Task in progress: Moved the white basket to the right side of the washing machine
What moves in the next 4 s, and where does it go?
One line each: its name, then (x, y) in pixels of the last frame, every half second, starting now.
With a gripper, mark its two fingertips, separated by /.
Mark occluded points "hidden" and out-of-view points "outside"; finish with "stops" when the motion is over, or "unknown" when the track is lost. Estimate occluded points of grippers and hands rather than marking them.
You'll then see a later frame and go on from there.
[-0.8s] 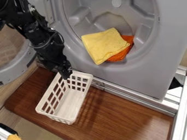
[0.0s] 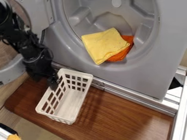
white plastic basket: (65, 97) (64, 97) (64, 96) (68, 96) (85, 96) (103, 98) (119, 113) (128, 120) (128, 120)
black robot gripper: (54, 90)/(38, 81) (54, 93)/(41, 86) (53, 96)/(45, 90) (55, 98)/(50, 94) (71, 99)/(66, 95) (88, 102)/(83, 98) (104, 117)/(98, 113) (114, 124)/(107, 120) (118, 125)/(102, 120)

